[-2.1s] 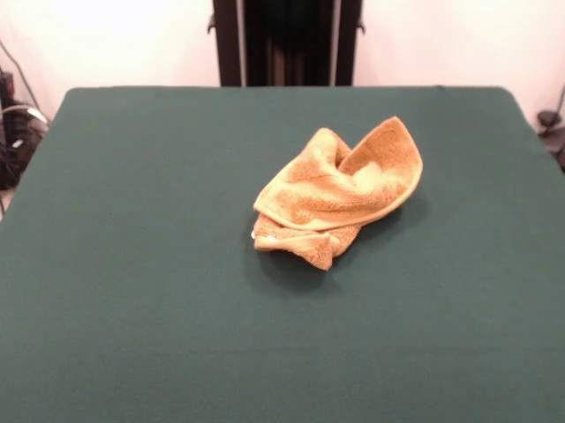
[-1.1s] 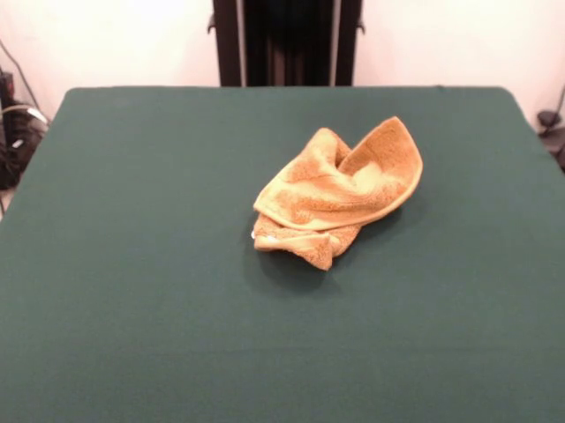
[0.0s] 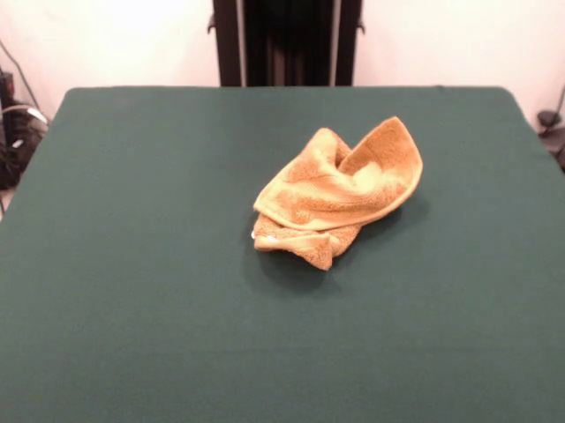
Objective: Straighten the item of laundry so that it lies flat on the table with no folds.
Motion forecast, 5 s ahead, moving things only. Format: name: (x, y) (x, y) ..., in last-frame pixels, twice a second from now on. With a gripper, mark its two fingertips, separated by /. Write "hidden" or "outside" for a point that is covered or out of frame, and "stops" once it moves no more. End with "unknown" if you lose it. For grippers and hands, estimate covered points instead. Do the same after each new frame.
gripper: outside outside outside outside (306, 0)/(276, 7) outside/(296, 1) outside outside outside (471, 15)/(443, 21) (470, 3)/(440, 10)

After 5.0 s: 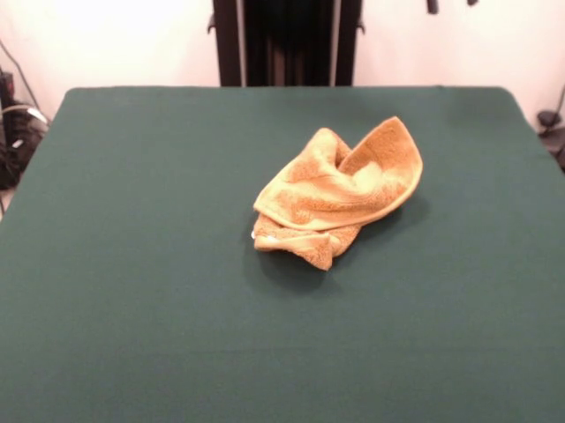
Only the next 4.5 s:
gripper: (470, 3)/(440, 10) outside outside (506, 4)/(470, 7) (496, 14)/(460, 17) (517, 21)/(478, 25) (555, 33)/(515, 41) (563, 37)/(522, 46) (551, 43)/(509, 53) (535, 58)/(494, 69)

